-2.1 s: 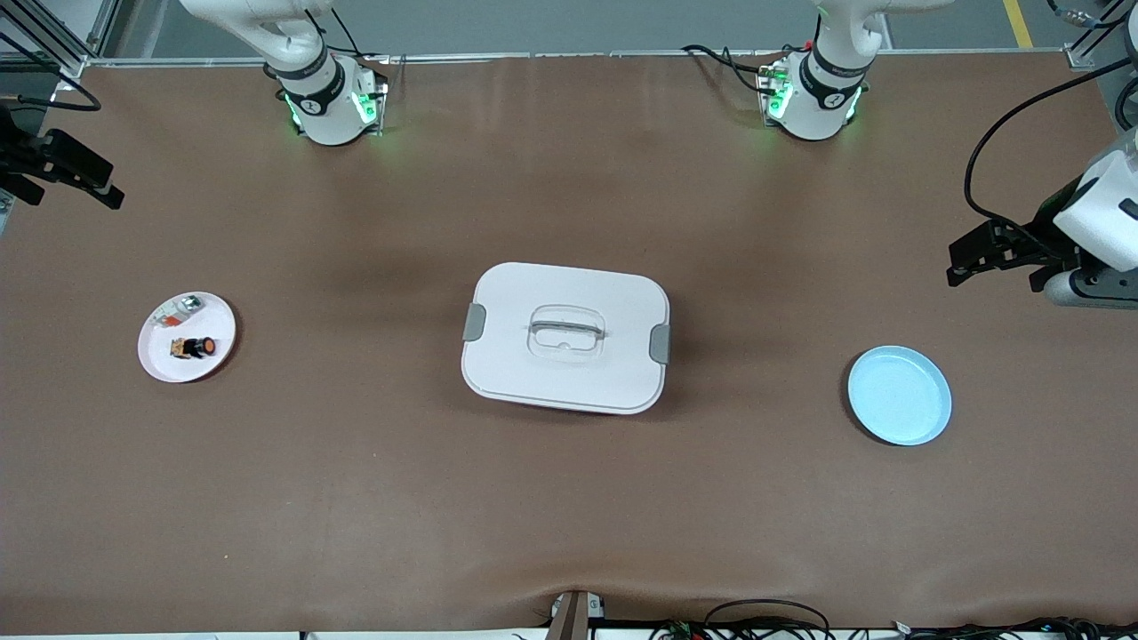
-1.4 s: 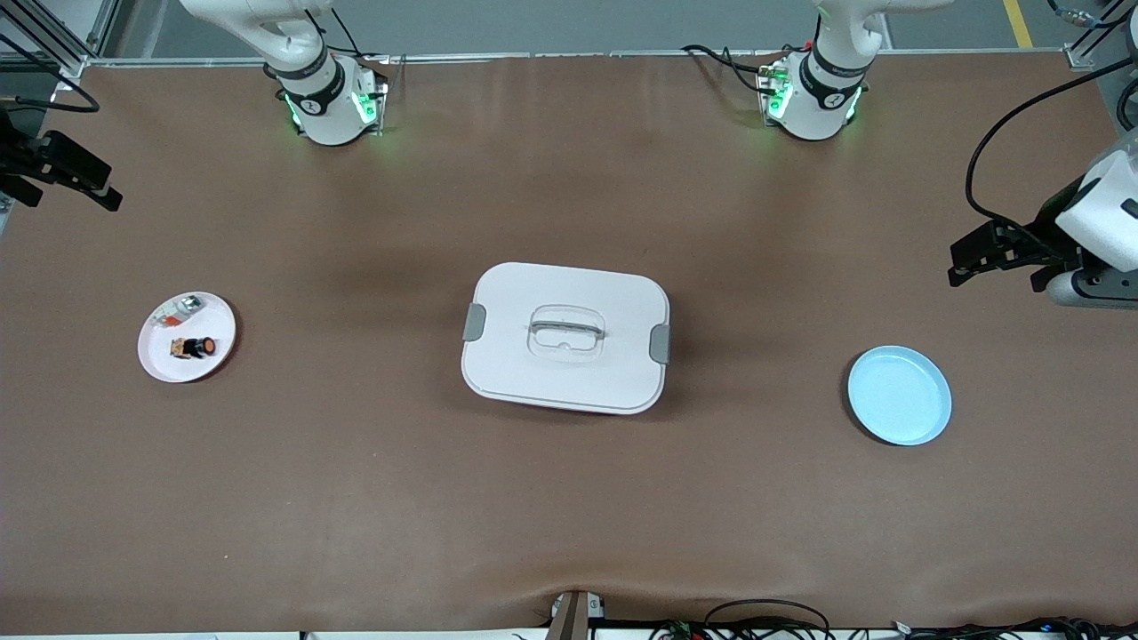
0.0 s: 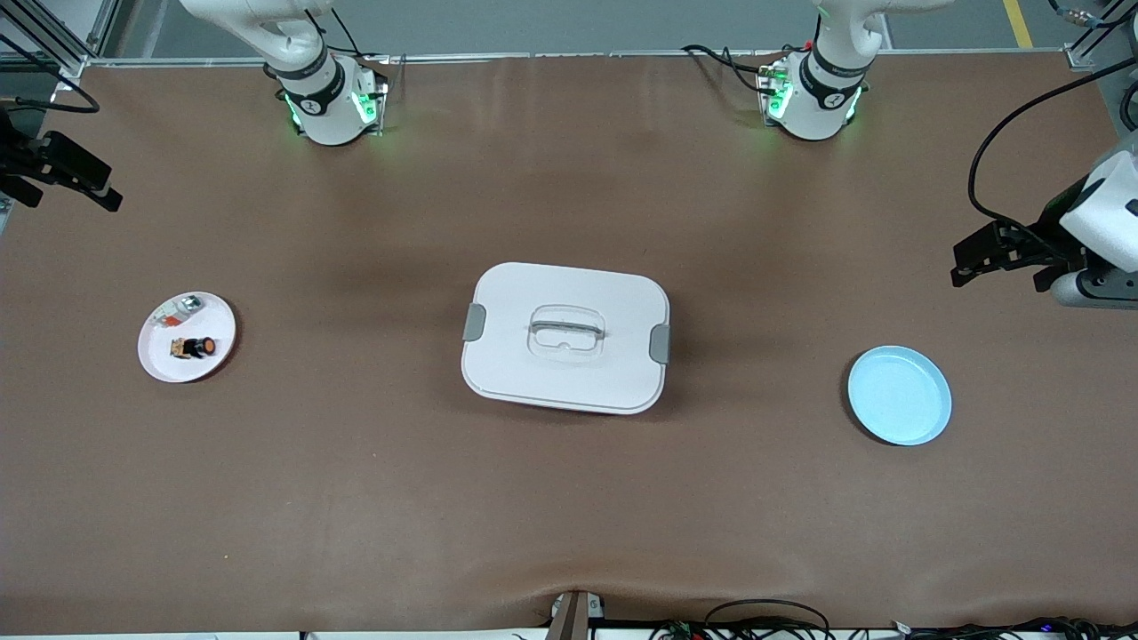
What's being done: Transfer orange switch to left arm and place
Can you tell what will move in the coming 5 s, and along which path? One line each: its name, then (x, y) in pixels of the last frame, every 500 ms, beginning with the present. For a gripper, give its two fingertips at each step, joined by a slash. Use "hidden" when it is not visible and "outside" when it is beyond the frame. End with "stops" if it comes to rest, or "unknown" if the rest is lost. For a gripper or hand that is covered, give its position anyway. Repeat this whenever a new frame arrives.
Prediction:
robot's right gripper: (43, 202)/(117, 206) (44, 202)/(117, 206) (45, 202)/(118, 206) (44, 202)/(118, 206) (41, 203)/(115, 207) (31, 214)/(107, 220) (39, 216)/(111, 223) (60, 245)/(125, 248) (82, 268)/(141, 268) (83, 295)/(137, 293) (111, 320)/(159, 318)

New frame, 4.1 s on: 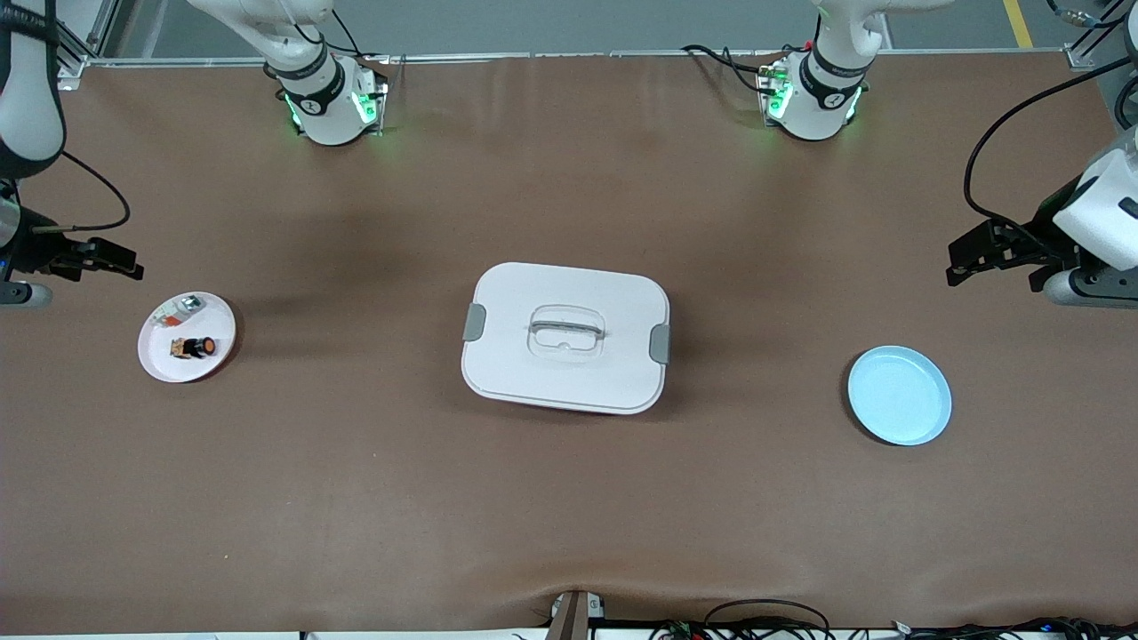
robot's right gripper: (81, 274)/(139, 273) (91, 302)/(143, 300) (117, 327)/(165, 324) (138, 348)/(184, 343) (151, 352)/(197, 346) (161, 353)/(205, 346) (165, 355)/(209, 348) (166, 354)/(210, 347) (167, 353)/(210, 346) (174, 352)/(209, 346) (177, 351)/(209, 345)

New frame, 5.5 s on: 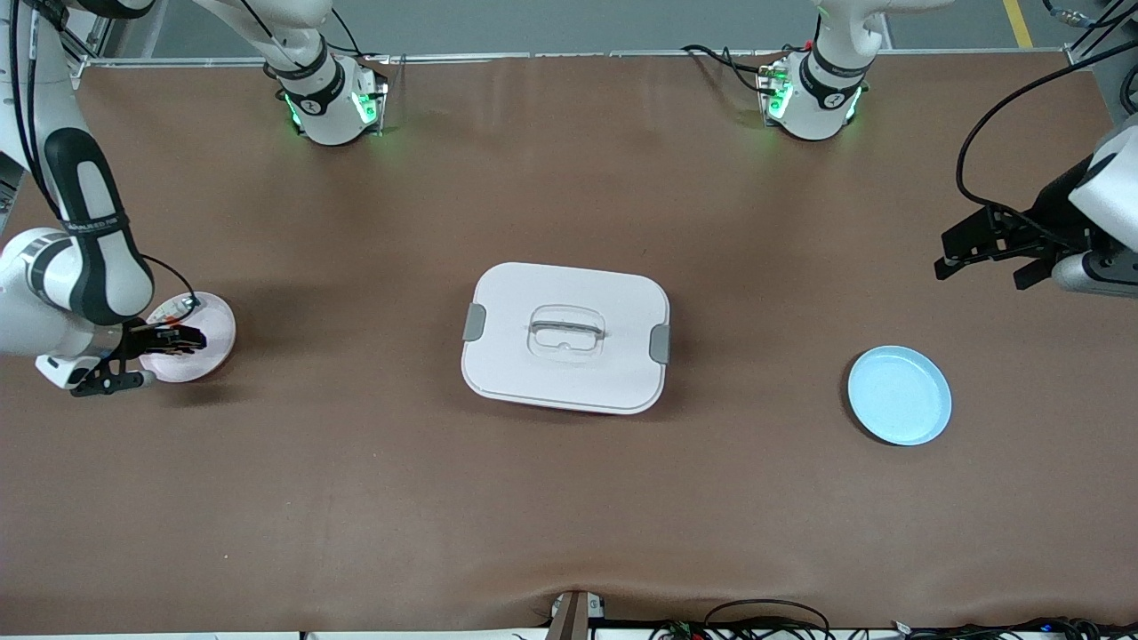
orange and black switch: (187, 343) (183, 343) (196, 334) (234, 325) (280, 315) (337, 320) (394, 324) (430, 333) (462, 346) (488, 356) (506, 361)
robot's left gripper: (938, 273)/(1011, 283) (895, 257)/(952, 276) (839, 269)/(883, 292) (745, 288)/(788, 312) (645, 310)/(688, 331) (583, 315)/(626, 334) (536, 321)/(581, 334) (500, 323)/(546, 333) (489, 341)/(534, 349) (485, 353)/(530, 360) (484, 355)/(529, 361)
robot's right gripper: (168, 348)/(200, 342) (164, 347)/(196, 343) (174, 337)/(208, 336) (208, 321)/(242, 327) (257, 305)/(289, 319) (324, 302)/(353, 325) (389, 302)/(414, 332) (425, 318)/(448, 354) (462, 336)/(480, 376) (493, 344)/(507, 386) (504, 350)/(516, 393)

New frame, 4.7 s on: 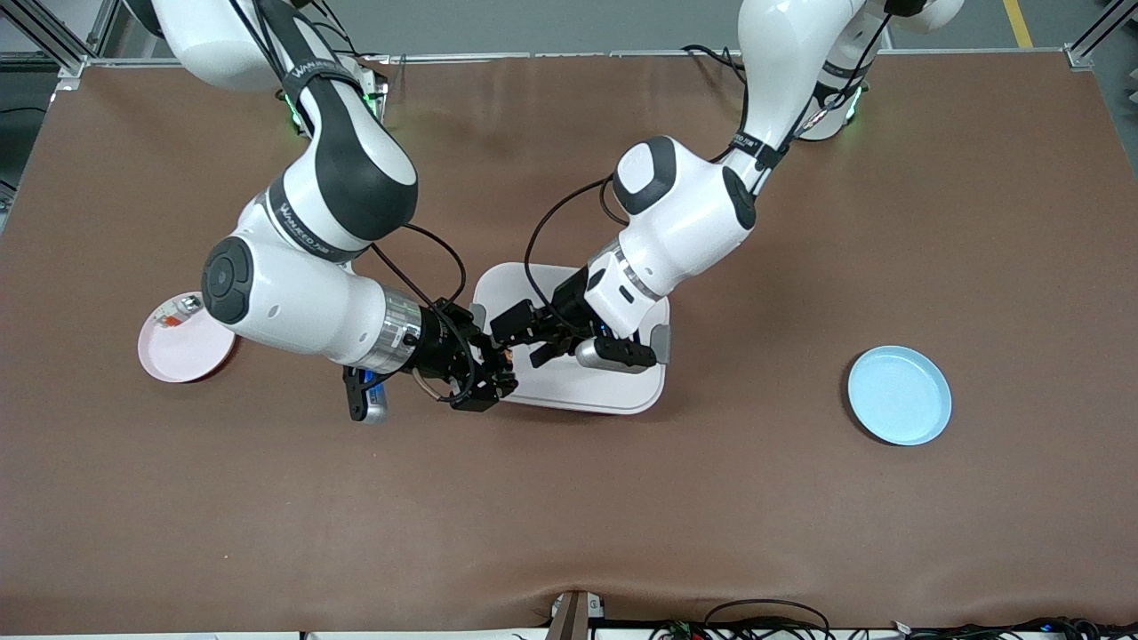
orange and black switch: (496, 359) (514, 363) (519, 363) (519, 363) (520, 365) (523, 372) (544, 364) (629, 357) (746, 329) (859, 292) (946, 285)
robot's left gripper: (485, 354)/(529, 361) (485, 357)/(526, 363) (489, 361)/(515, 365) (495, 367)/(513, 370) (494, 367)/(512, 370) (493, 365)/(511, 369) (517, 359)/(536, 364) (603, 346)/(623, 352) (712, 318)/(733, 324) (833, 281)/(859, 284) (918, 273)/(945, 273)
robot's right gripper: (495, 347)/(509, 389) (513, 348)/(526, 391) (518, 344)/(531, 386) (517, 344)/(531, 387) (515, 344)/(529, 388) (493, 340)/(512, 396) (419, 336)/(447, 387) (373, 326)/(407, 373) (307, 314)/(347, 353) (202, 302)/(256, 323) (152, 306)/(214, 309)

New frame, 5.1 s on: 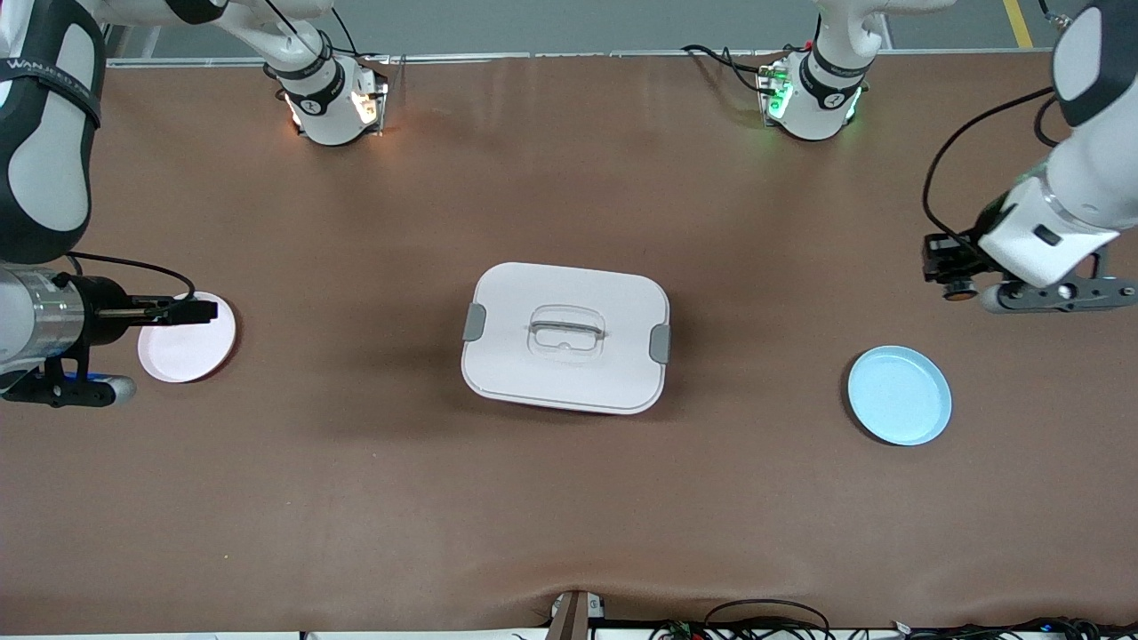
orange and black switch: (958, 284) (976, 295) (994, 306) (962, 343) (921, 380) (910, 383) (910, 383) (909, 384) (903, 389) stops
robot's left gripper: (929, 276)/(955, 275) (966, 295)/(989, 287) (980, 317)/(992, 299) (952, 357)/(956, 337) (916, 395)/(916, 376) (902, 395)/(902, 377) (908, 394)/(908, 377) (905, 397)/(904, 380) (901, 399)/(901, 377) (912, 420)/(910, 374) (901, 429)/(898, 381)
robot's right gripper: (151, 306)/(214, 309) (147, 305)/(210, 308) (136, 309)/(196, 315) (123, 304)/(185, 311) (117, 309)/(183, 314) (89, 279)/(158, 285) (83, 266)/(153, 272) (65, 251)/(137, 257) (67, 246)/(141, 251) (75, 240)/(148, 244) (67, 220)/(140, 228)

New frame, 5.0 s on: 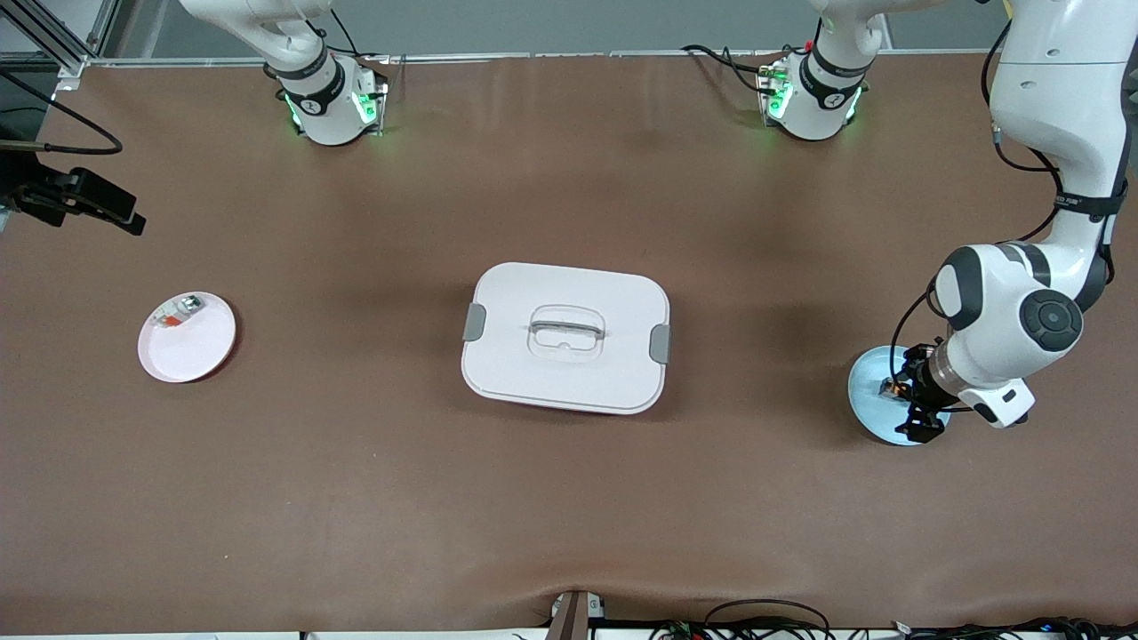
robot's left gripper: (901, 429)/(898, 381) (881, 420)/(897, 376) (868, 407)/(912, 385) (889, 403)/(940, 388) (932, 371)/(990, 358) (948, 316)/(1015, 306) (925, 294)/(993, 286) (935, 267)/(1006, 264) (951, 254)/(1025, 253) (954, 245)/(1028, 245) (951, 246)/(1024, 244)
robot's right gripper: (67, 220)/(140, 228) (58, 216)/(130, 227) (57, 214)/(129, 225) (60, 210)/(131, 221) (72, 206)/(144, 216) (73, 204)/(144, 214) stops

